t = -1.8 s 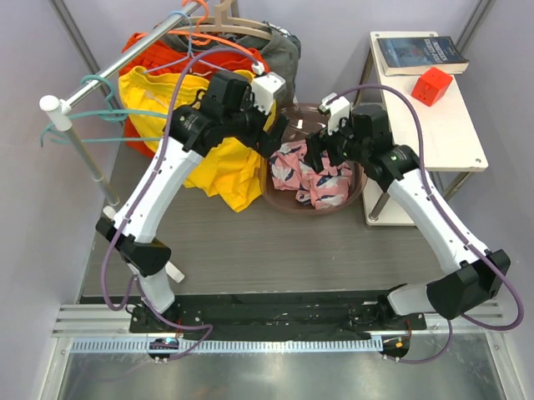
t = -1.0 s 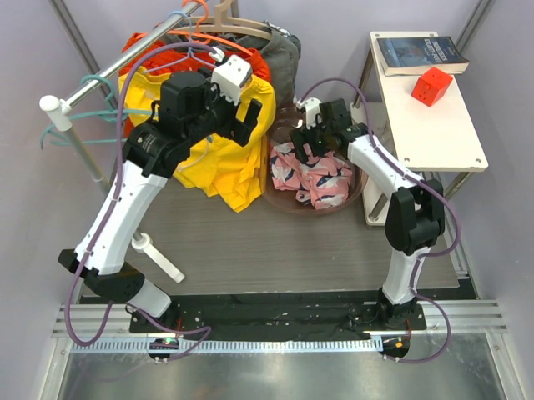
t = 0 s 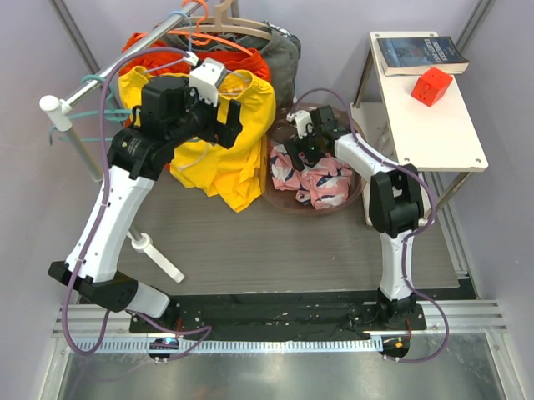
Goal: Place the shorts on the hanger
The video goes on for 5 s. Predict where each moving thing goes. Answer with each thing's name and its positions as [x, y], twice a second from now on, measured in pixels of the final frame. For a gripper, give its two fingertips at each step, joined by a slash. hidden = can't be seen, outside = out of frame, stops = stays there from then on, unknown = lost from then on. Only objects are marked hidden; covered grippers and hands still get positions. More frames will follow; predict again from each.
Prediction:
pink patterned shorts: [312, 174] [309, 174] [313, 160] [316, 176] [314, 231] [316, 238] [315, 240] [317, 238] [325, 242] [328, 247] [316, 239]
teal plastic hanger: [112, 123] [109, 123] [111, 123] [113, 123] [113, 123] [118, 124] [118, 124] [118, 123] [119, 126] [120, 131] [120, 132]
robot's left gripper: [211, 110]/[242, 126] [214, 122]/[244, 137] [219, 120]/[249, 135] [220, 111]/[250, 125] [245, 165]/[259, 190] [252, 183]/[264, 206] [248, 177]/[264, 199] [246, 172]/[262, 192] [267, 178]/[277, 205] [296, 185]/[309, 213] [293, 183]/[293, 183]
robot's right gripper: [295, 167]/[314, 153] [301, 169]/[304, 167] [304, 119]/[304, 119] [321, 140]/[321, 140] [337, 254]/[339, 223] [303, 210]/[316, 187] [285, 211]/[292, 196] [300, 186]/[300, 186] [338, 216]/[338, 216] [344, 222]/[344, 222] [347, 215]/[347, 215]

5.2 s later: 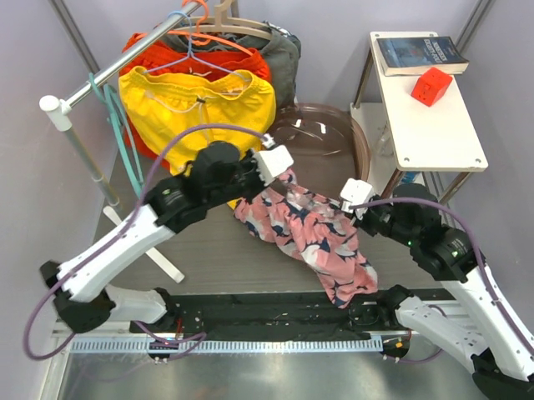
pink patterned shorts: [309, 233] [284, 251] [289, 254] [292, 259] [292, 255] [291, 234] [291, 213] [294, 215] [299, 250] [296, 263] [296, 262]
robot's left gripper: [273, 175]/[273, 175] [264, 200]/[264, 200] [249, 219]/[249, 219] [252, 230]/[252, 230] [250, 224]/[250, 224] [226, 196]/[226, 196] [216, 158]/[216, 158] [208, 190]/[208, 190] [234, 209]/[234, 209] [238, 241]/[238, 241] [248, 211]/[259, 235]
robot's right gripper: [345, 209]/[348, 204] [322, 217]/[338, 199] [287, 213]/[304, 204] [266, 235]/[277, 224] [270, 249]/[276, 243] [306, 205]/[306, 205] [346, 156]/[346, 156] [371, 176]/[371, 176] [351, 205]/[351, 205] [333, 233]/[335, 230] [326, 226]/[340, 203]

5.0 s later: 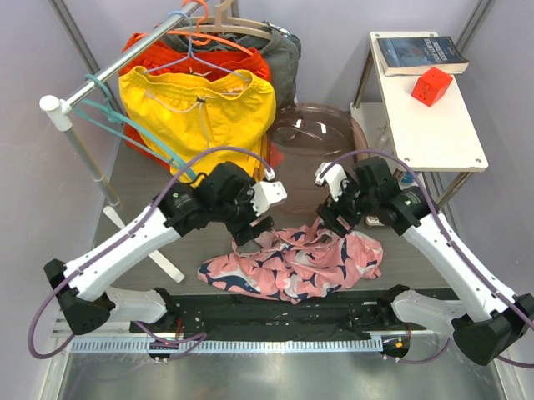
teal plastic hanger: [128, 129] [129, 128] [130, 127] [130, 126] [127, 124] [123, 116] [125, 107] [136, 103] [167, 100] [240, 126] [269, 173]
robot's left gripper: [248, 211]/[259, 235] [241, 116]/[267, 151] [128, 65]/[174, 73] [59, 73]/[109, 67] [55, 75]/[104, 66] [59, 74]/[107, 65] [65, 73]/[112, 65] [78, 72]/[124, 66] [129, 71]/[168, 78] [189, 98]/[215, 120] [218, 151]/[237, 177]
robot's right gripper: [326, 226]/[340, 203] [296, 152]/[317, 131] [215, 146]/[230, 122] [186, 155]/[201, 126] [173, 160]/[181, 143] [172, 138]/[174, 134] [174, 132]/[176, 128] [182, 129]/[185, 125] [218, 127]/[221, 123] [290, 151]/[293, 147] [324, 196]/[326, 192]

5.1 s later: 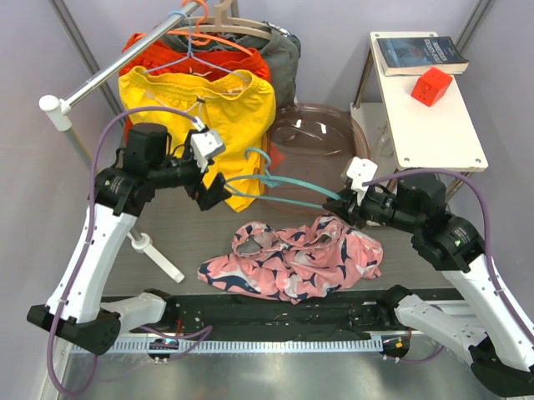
teal plastic hanger: [275, 185] [268, 215] [264, 228] [266, 225] [282, 219] [308, 203] [327, 224] [330, 234] [329, 235] [321, 233] [307, 232]
robot's left gripper: [216, 165]/[232, 194] [238, 206]/[239, 223] [231, 217]/[231, 217] [235, 210]/[235, 210] [237, 197]/[242, 217] [221, 196]/[234, 217] [226, 231]/[238, 251] [234, 225]/[247, 239] [233, 227]/[247, 244] [238, 236]/[239, 237] [242, 229]/[242, 229]
robot's right gripper: [324, 203]/[326, 199] [321, 216]/[322, 211] [296, 217]/[306, 189] [268, 200]/[276, 185] [274, 195]/[274, 194] [308, 181]/[308, 180] [331, 221]/[331, 219] [328, 229]/[328, 227] [322, 227]/[322, 226] [316, 221]/[316, 219] [297, 227]/[297, 225]

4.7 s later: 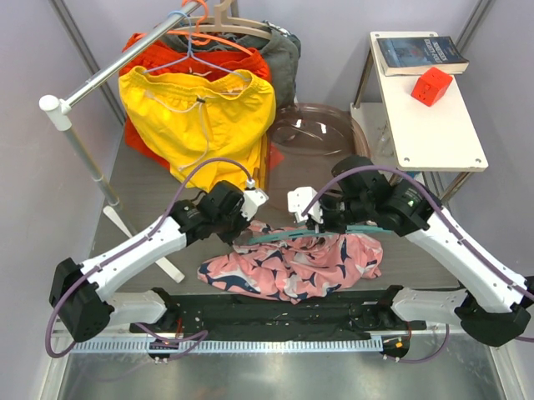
pink patterned shorts: [296, 261] [293, 262] [289, 263] [288, 263] [287, 263] [285, 263] [284, 263] [282, 264] stops
teal plastic hanger: [315, 233] [301, 232] [288, 232] [287, 233] [285, 232] [282, 231] [279, 230] [278, 226] [276, 222] [276, 219] [275, 217]
robot's left gripper: [239, 234]/[239, 234] [244, 228]/[244, 228] [243, 226]/[256, 238] [214, 227]/[220, 250] [230, 225]/[230, 241] [236, 235]/[236, 236] [238, 227]/[238, 238] [237, 235]/[237, 235] [235, 237]/[235, 237] stops
robot's right gripper: [308, 226]/[308, 224] [291, 224]/[291, 223] [279, 227]/[280, 225] [279, 229]/[279, 228] [276, 228]/[276, 227] [275, 229]/[275, 227] [267, 226]/[268, 224] [266, 230]/[269, 207] [307, 248]/[313, 228] [302, 237]/[312, 221] [311, 236]/[324, 220]

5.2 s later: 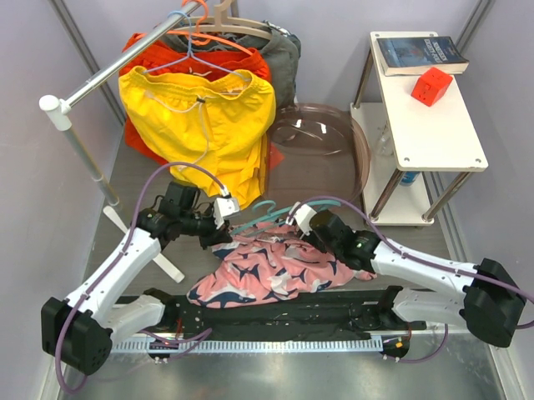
pink patterned shorts: [279, 265] [281, 259] [281, 257] [280, 254] [279, 256] [277, 254] [273, 250] [272, 248] [270, 246] [239, 213] [204, 167]
teal plastic hanger: [275, 217] [267, 211] [260, 215] [259, 217] [264, 215] [262, 215] [259, 207] [257, 204] [255, 205] [229, 157] [196, 108]
robot's left gripper: [232, 238]/[232, 239] [222, 235]/[222, 235] [208, 236]/[208, 237] [205, 236]/[205, 237] [217, 229]/[217, 229] [214, 227]/[215, 228] [210, 216]/[210, 217] [209, 212]/[209, 212] [207, 215]/[207, 216] [186, 140]/[210, 167] [133, 104]/[168, 116]
robot's right gripper: [315, 235]/[321, 228] [336, 215]/[336, 214] [337, 208]/[337, 208] [334, 201]/[335, 201] [324, 204]/[330, 198] [315, 203]/[326, 181] [290, 212]/[289, 188] [273, 211]/[270, 196] [279, 205]/[279, 203] [248, 171]/[249, 168] [213, 128]/[215, 126]

